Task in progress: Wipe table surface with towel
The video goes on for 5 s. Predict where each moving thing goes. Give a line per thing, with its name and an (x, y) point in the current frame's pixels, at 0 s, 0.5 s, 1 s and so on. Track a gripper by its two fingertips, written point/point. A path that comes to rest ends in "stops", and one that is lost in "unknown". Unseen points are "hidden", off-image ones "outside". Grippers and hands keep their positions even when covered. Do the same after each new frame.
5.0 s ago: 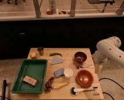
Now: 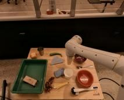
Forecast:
robot's right gripper: (69, 64)/(68, 52) (67, 64)/(66, 52) (66, 63)/(65, 52) (66, 63)/(65, 52) (65, 63)/(64, 52) (65, 62)/(64, 52) (65, 62)/(64, 52) (65, 63)/(64, 52) (64, 63)/(64, 52) (64, 63)/(64, 52) (63, 63)/(62, 53)

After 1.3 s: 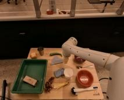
robot's right gripper: (66, 63)/(64, 52) (65, 63)/(64, 52) (65, 63)/(64, 52) (65, 62)/(64, 52) (65, 62)/(64, 52) (64, 62)/(64, 52) (64, 63)/(64, 52) (64, 63)/(64, 52) (63, 64)/(60, 54) (64, 65)/(59, 55) (63, 65)/(58, 56)

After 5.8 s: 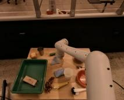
light blue towel: (57, 61) (57, 61) (57, 61) (57, 62) (57, 62) (58, 61) (58, 60) (56, 62) (58, 61) (60, 61) (60, 61)
robot's right gripper: (62, 65)/(56, 57) (61, 66)/(56, 58) (60, 64)/(58, 61) (59, 62)/(58, 62) (60, 61)/(60, 60) (61, 60)/(61, 60) (61, 59)/(61, 59) (58, 62)/(57, 61) (60, 64)/(59, 63) (65, 62)/(65, 62) (63, 59)/(63, 59)

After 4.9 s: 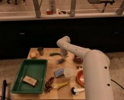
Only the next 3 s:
light blue towel: (61, 61) (57, 62) (58, 65) (59, 63) (60, 61) (59, 63) (58, 65)
robot's right gripper: (64, 60)/(64, 59) (59, 62)/(59, 61) (61, 65)/(60, 64) (64, 63)/(64, 62) (63, 60)/(63, 59) (59, 61)/(58, 61) (61, 64)/(61, 64)

